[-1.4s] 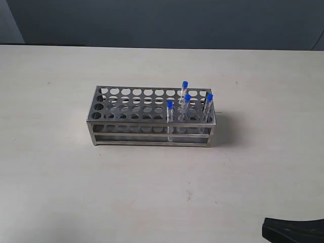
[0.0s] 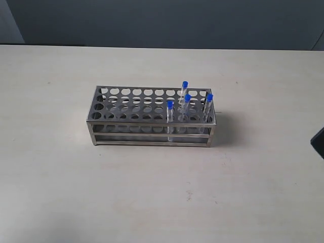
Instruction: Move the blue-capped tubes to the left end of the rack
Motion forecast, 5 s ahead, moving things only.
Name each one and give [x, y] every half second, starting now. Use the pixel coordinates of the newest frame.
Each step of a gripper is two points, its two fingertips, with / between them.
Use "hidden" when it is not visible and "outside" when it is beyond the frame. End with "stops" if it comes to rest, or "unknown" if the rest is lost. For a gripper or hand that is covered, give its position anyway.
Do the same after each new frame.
robot's right gripper: [319, 138]/[319, 138] outside outside outside outside outside outside outside outside [225, 16]/[225, 16] [238, 42]/[238, 42]

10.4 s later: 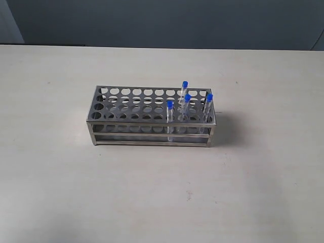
blue-capped clear test tube: [206, 114] [206, 114] [206, 114] [206, 114] [206, 114] [206, 114] [206, 114] [206, 114] [206, 114] [206, 105] [199, 91]
robot's right gripper: outside outside outside [287, 0]/[287, 0] [236, 65]/[236, 65] [210, 82]/[210, 82] [217, 95]/[225, 92] [207, 93]/[218, 89] [204, 98]/[210, 96] [206, 81]/[212, 79] [210, 63]/[217, 61]

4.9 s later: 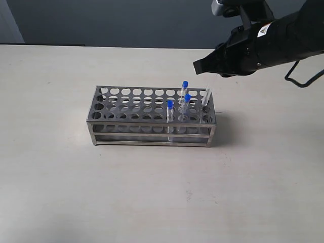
blue-capped clear test tube: [207, 93] [167, 86] [127, 79] [103, 82] [104, 96] [105, 102] stops
robot's right gripper: [209, 67]/[215, 65] [189, 35]/[196, 31] [113, 52]/[118, 47] [88, 58]/[94, 53] [93, 77]/[98, 73] [94, 85]/[99, 80] [90, 89]/[102, 78] [85, 72]/[99, 61] [152, 70]/[161, 63] [155, 90]/[166, 82] [162, 105]/[180, 91]

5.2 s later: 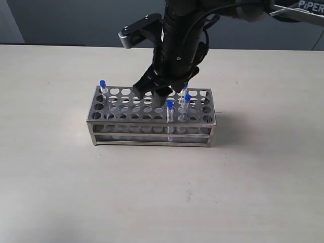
blue-capped clear test tube: [170, 121] [170, 121] [171, 118] [171, 104] [171, 84] [139, 75] [110, 78] [108, 90] [105, 102] [104, 109] [104, 109]
robot's right gripper: [158, 103]/[176, 89] [166, 106]/[171, 103] [168, 101]/[172, 98] [169, 88]/[174, 85] [169, 64]/[174, 60] [135, 49]/[140, 44] [102, 63]/[106, 58] [97, 78]/[101, 73] [96, 88]/[99, 83] [94, 92]/[98, 87] [91, 102]/[100, 91]

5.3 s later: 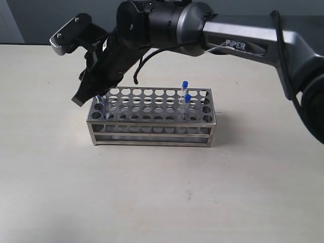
blue-capped clear test tube: [183, 114] [183, 114] [183, 114] [183, 114] [183, 114] [183, 114] [183, 114] [183, 114] [183, 113] [188, 96] [191, 83]
robot's right gripper: [87, 93]/[97, 82] [92, 78]/[103, 66] [179, 60]/[192, 51] [174, 75]/[188, 70] [177, 93]/[190, 87] [183, 102]/[196, 96] [179, 98]/[190, 92] [182, 98]/[187, 96] [184, 95]/[189, 93] [188, 76]/[193, 74] [183, 52]/[188, 50]

